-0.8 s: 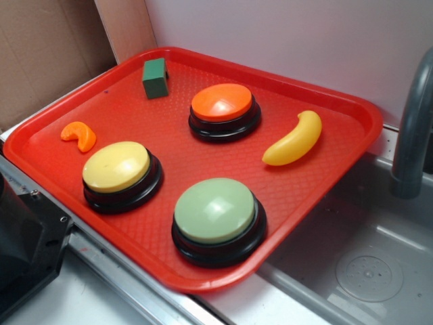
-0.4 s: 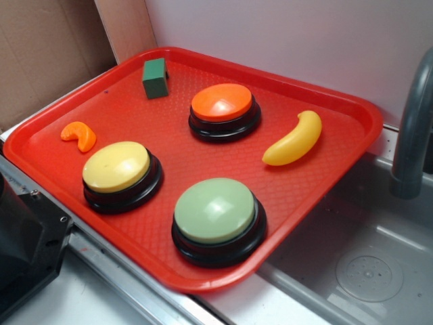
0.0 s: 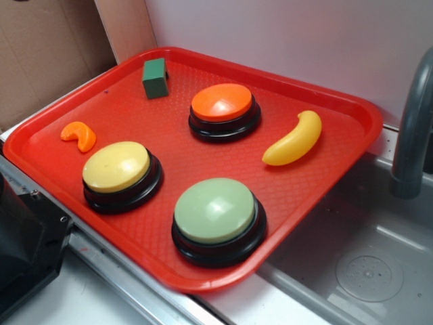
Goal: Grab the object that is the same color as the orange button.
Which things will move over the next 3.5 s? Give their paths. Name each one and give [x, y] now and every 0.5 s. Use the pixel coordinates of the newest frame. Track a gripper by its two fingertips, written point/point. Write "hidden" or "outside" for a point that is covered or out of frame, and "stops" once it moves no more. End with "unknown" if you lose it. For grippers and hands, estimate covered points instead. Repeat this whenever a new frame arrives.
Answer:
orange toy fruit slice: [80, 136] [80, 136] [80, 136] [80, 136] [80, 136] [85, 134] [98, 111] [118, 70]
robot's right gripper: outside outside/[43, 27] [97, 67]/[74, 103] [96, 101]/[71, 131] [100, 128]/[72, 155] [94, 135]/[77, 153] [93, 112]/[89, 132] [115, 42]/[128, 59]

